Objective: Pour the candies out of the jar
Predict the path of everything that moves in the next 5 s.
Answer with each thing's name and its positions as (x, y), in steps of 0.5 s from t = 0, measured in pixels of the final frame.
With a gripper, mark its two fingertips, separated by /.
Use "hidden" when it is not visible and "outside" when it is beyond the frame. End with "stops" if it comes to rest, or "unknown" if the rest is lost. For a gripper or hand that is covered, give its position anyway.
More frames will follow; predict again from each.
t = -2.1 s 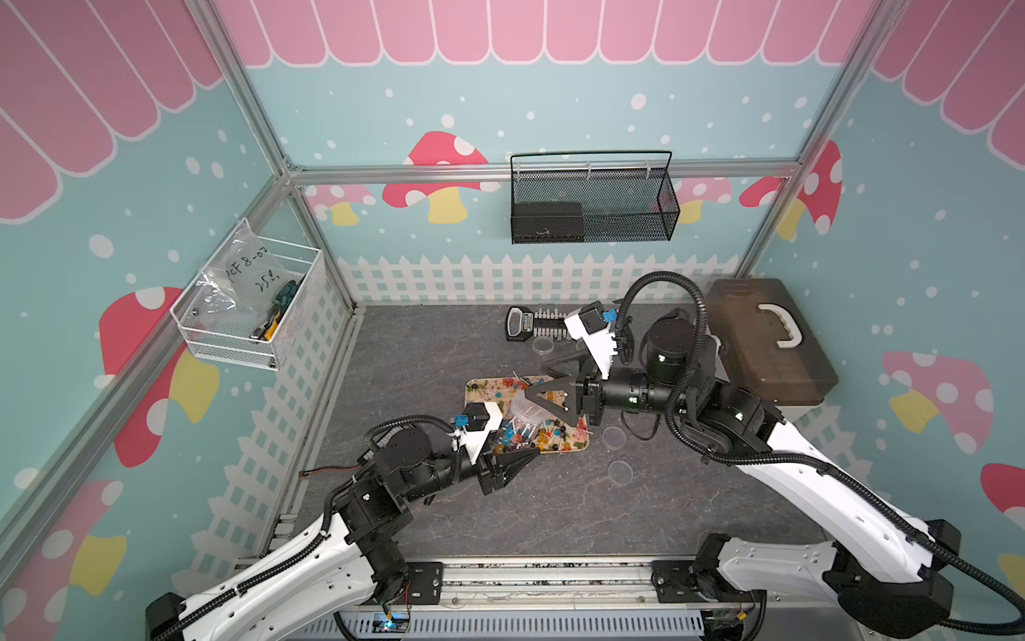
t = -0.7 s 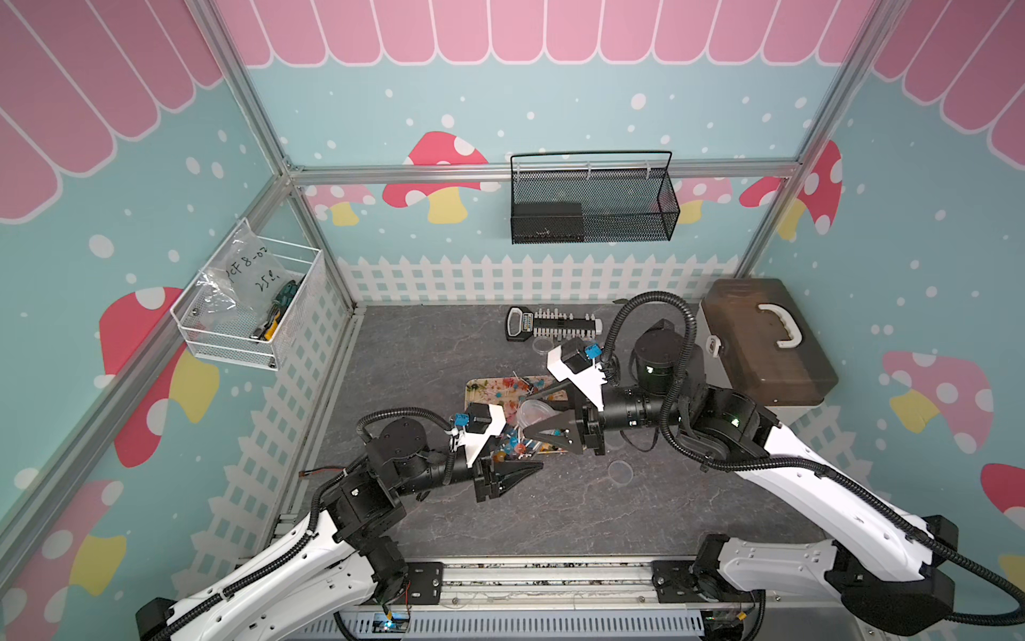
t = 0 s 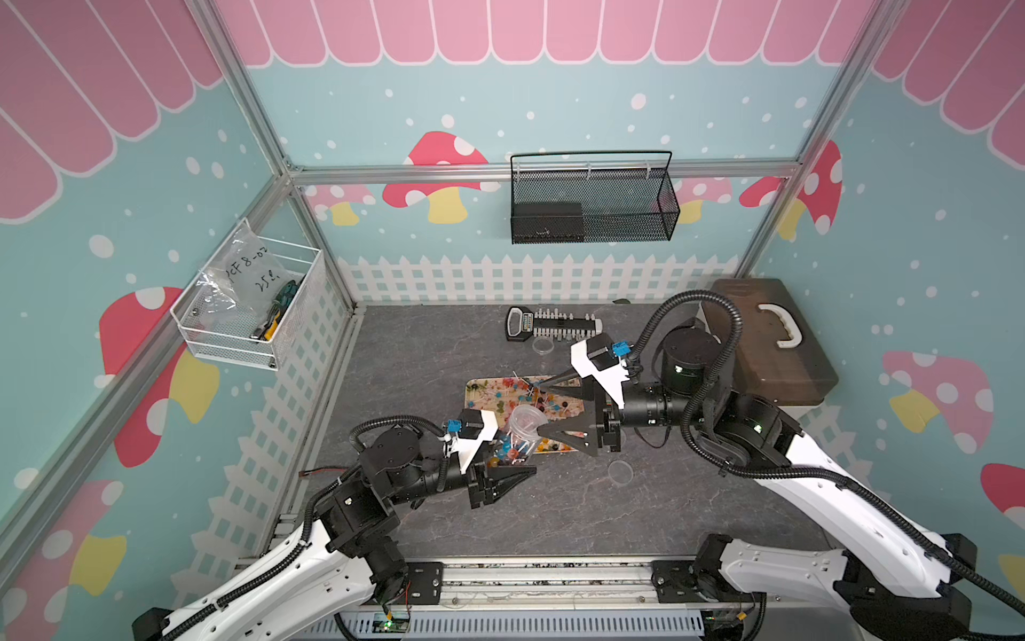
colorful lollipop candies: (509, 447) (514, 436) (516, 431) (517, 430) (517, 428) (517, 428) (516, 429) (513, 434) (510, 440) stops
robot's left gripper: (526, 440)/(535, 468) (523, 424)/(537, 449) (520, 419)/(535, 444) (519, 421)/(534, 445) (532, 442)/(539, 471) (530, 448)/(537, 477) (520, 424)/(535, 448) (521, 418)/(537, 442) (520, 418)/(536, 441) (520, 422)/(535, 445) (531, 439)/(538, 469)
robot's right gripper: (538, 428)/(541, 390) (526, 399)/(542, 383) (521, 406)/(540, 392) (520, 408)/(533, 398) (529, 435)/(530, 407) (531, 445)/(531, 404) (538, 400)/(555, 372) (526, 404)/(548, 388) (522, 406)/(542, 392) (521, 405)/(533, 394) (528, 430)/(529, 403)

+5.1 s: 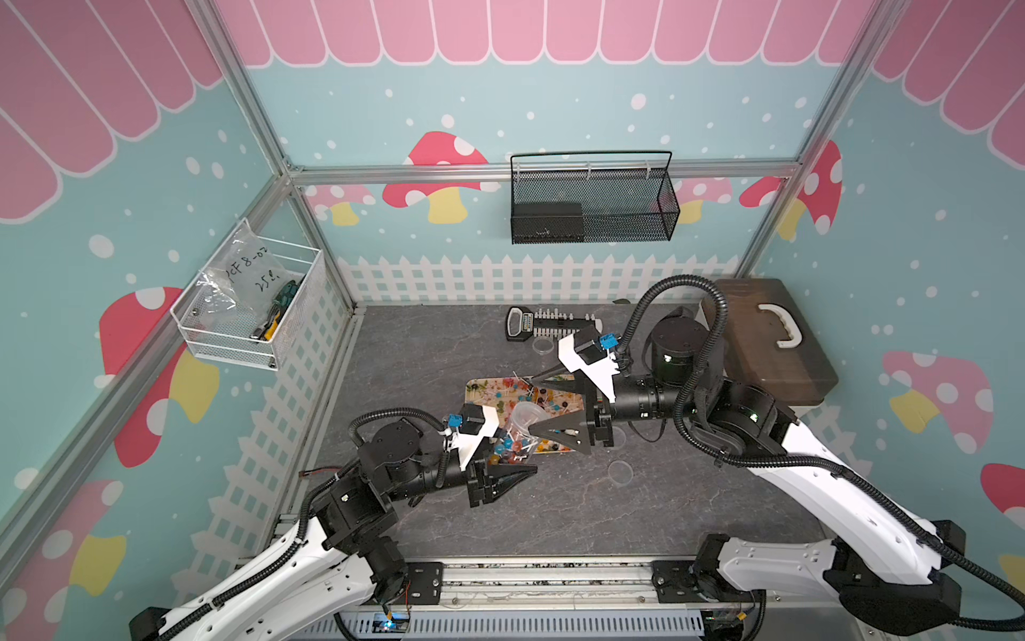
clear round jar lid: (527, 418) (526, 402) (528, 400) (528, 399) (528, 401) (526, 403) (524, 405) (529, 404) (537, 402) (544, 401) (573, 398)
robot's left gripper: (532, 442)/(538, 472) (528, 441)/(536, 469) (521, 418)/(536, 443) (519, 415)/(534, 441) (524, 419)/(537, 446) (535, 437)/(541, 469) (522, 426)/(534, 453) (527, 422)/(540, 448) (526, 421)/(539, 447) (536, 444)/(541, 475) (522, 445)/(529, 475)
robot's right gripper: (530, 433)/(529, 405) (530, 431)/(532, 387) (517, 401)/(535, 378) (514, 404)/(535, 386) (516, 410)/(527, 394) (527, 438)/(525, 409) (539, 421)/(545, 376) (516, 405)/(536, 383) (518, 407)/(530, 391) (524, 420)/(523, 392) (542, 411)/(545, 386)

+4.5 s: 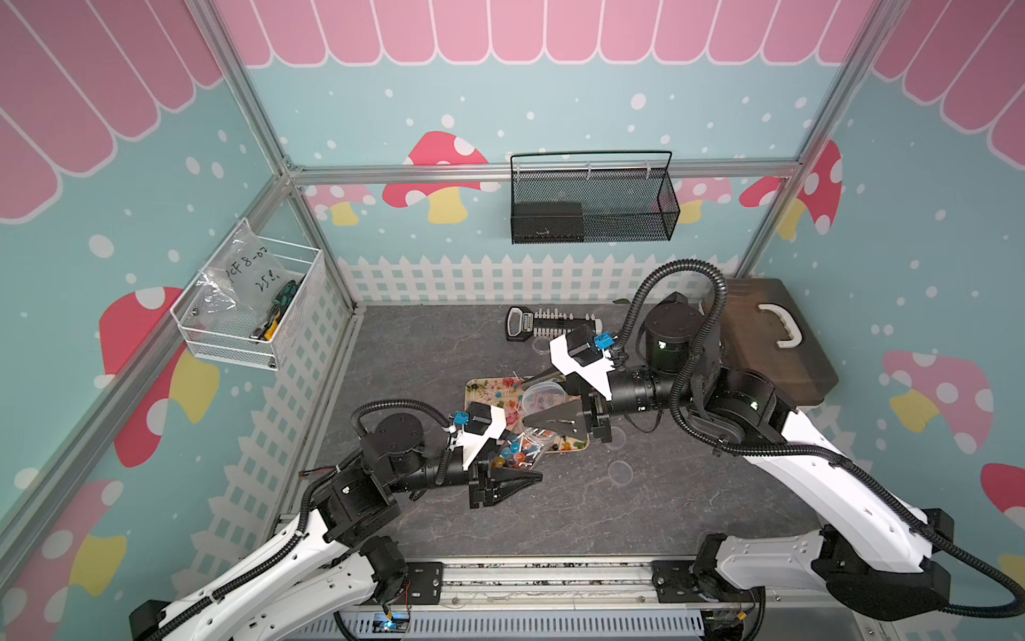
clear plastic jar: (520, 444) (511, 442) (500, 437) (503, 436) (505, 436) (503, 436) (502, 431) (504, 426) (501, 425) (498, 425) (489, 434)
clear round jar lid: (544, 401) (575, 397) (580, 436) (586, 474) (585, 482) stops
colorful lollipop candies: (512, 452) (503, 452) (492, 447) (495, 445) (497, 445) (495, 446) (495, 441) (497, 436) (495, 436) (492, 436) hidden
robot's left gripper: (535, 445)/(541, 475) (520, 445)/(528, 475) (510, 440)/(519, 469) (511, 440)/(521, 468) (513, 441)/(524, 468) (511, 442)/(522, 468) (512, 439)/(524, 463) (508, 438)/(524, 453) (494, 453)/(514, 455) stops
robot's right gripper: (525, 420)/(523, 392) (544, 411)/(548, 386) (559, 446)/(569, 429) (574, 473)/(585, 462) (571, 483)/(585, 472) (567, 478)/(588, 462) (587, 447)/(611, 434) (589, 453)/(613, 443) (585, 452)/(609, 443) (586, 446)/(607, 436) (576, 445)/(597, 433)

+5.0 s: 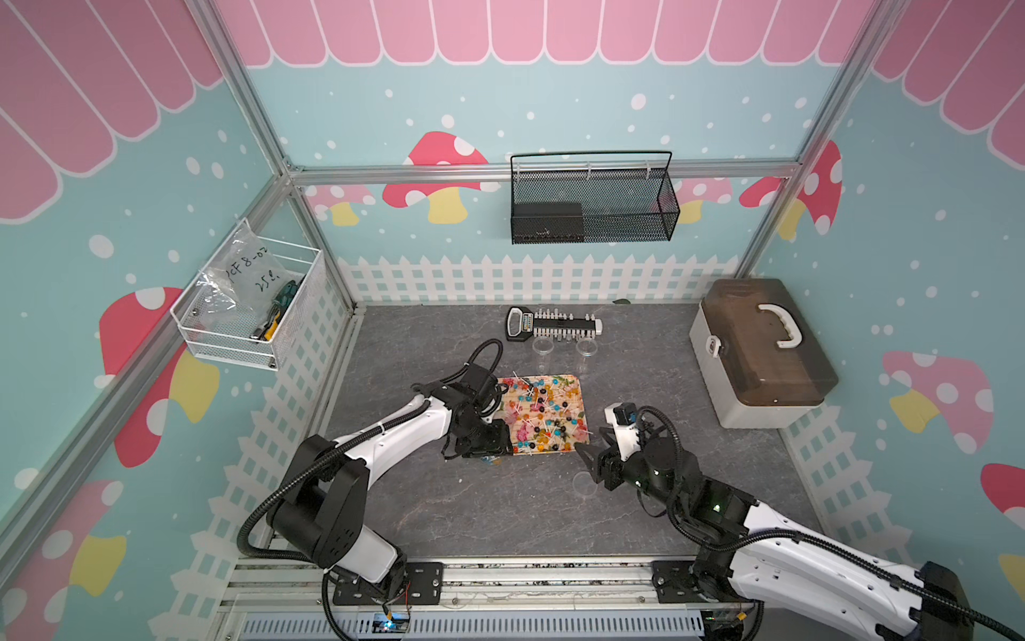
clear plastic jar: (489, 434) (485, 436) (493, 434) (499, 433) (505, 434) (511, 437) (516, 442) (508, 441) (502, 437) (500, 428) (500, 414)
colorful lollipop candies: hidden (481, 450) hidden hidden hidden hidden hidden hidden hidden hidden (516, 425)
robot's left gripper: (490, 453)/(511, 452) (478, 453)/(500, 456) (473, 440)/(492, 452) (467, 424)/(480, 444) (466, 419)/(475, 441) (469, 419)/(475, 442) (468, 418)/(467, 441) (458, 410)/(456, 434) (456, 407)/(455, 430) (449, 411)/(457, 433) (459, 410)/(479, 428)
robot's right gripper: (576, 445)/(597, 433) (561, 447)/(581, 432) (559, 445)/(579, 431) (560, 446)/(580, 433) (560, 449)/(580, 436) (563, 449)/(582, 436) (570, 452)/(589, 440) (572, 452)/(591, 441) (579, 452)/(598, 441) (590, 449)/(608, 440) (584, 412)/(604, 403)

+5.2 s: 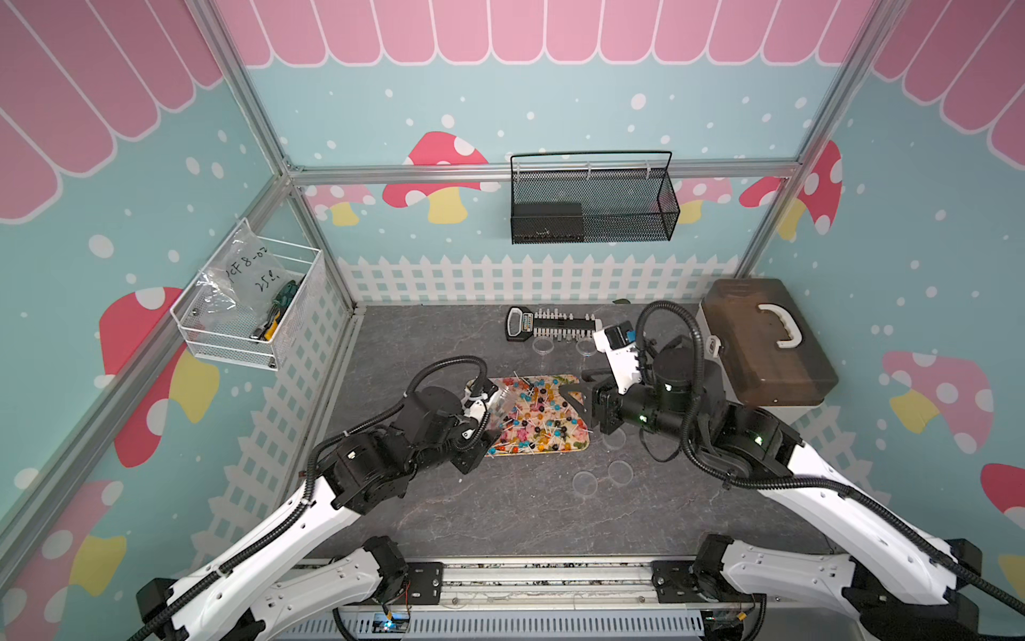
clear plastic jar: (500, 409) (501, 423) (504, 429) (501, 425) (498, 402) (492, 376) (490, 360) stops
robot's left gripper: (477, 414)/(498, 433) (494, 428)/(510, 452) (499, 430)/(514, 454) (499, 427)/(517, 458) (448, 408)/(488, 441) (446, 416)/(486, 445) stops
robot's right gripper: (561, 389)/(581, 377) (519, 396)/(530, 382) (516, 412)/(521, 403) (518, 412)/(519, 411) (519, 385)/(520, 384) (491, 347)/(492, 346) (496, 349)/(497, 348) (505, 347)/(506, 347) (507, 351)/(508, 351) (503, 353)/(511, 349) (494, 344)/(509, 338)

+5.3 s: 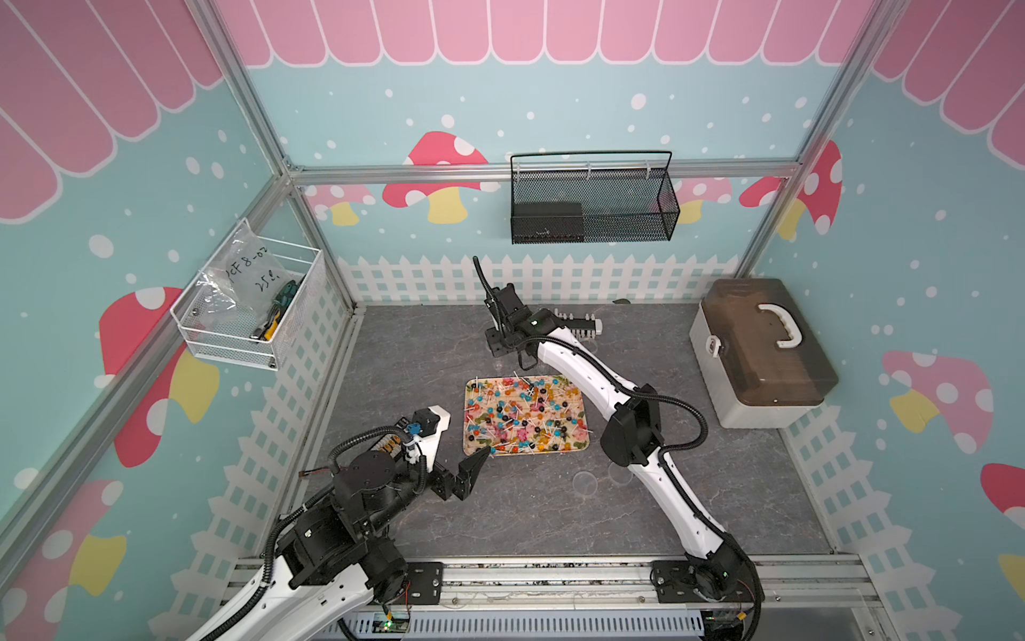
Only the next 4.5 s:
robot's left gripper: (450, 420)/(489, 448) (426, 414)/(470, 434) (380, 415)/(431, 418) (371, 414)/(424, 412) (361, 411)/(408, 400) (364, 404)/(406, 394) (364, 391)/(405, 381) (383, 390)/(422, 382) stops
robot's right gripper: (492, 340)/(510, 334) (509, 310)/(532, 301) (595, 360)/(629, 350) (645, 393)/(689, 387) (681, 402)/(727, 403) (671, 395)/(713, 399) stops

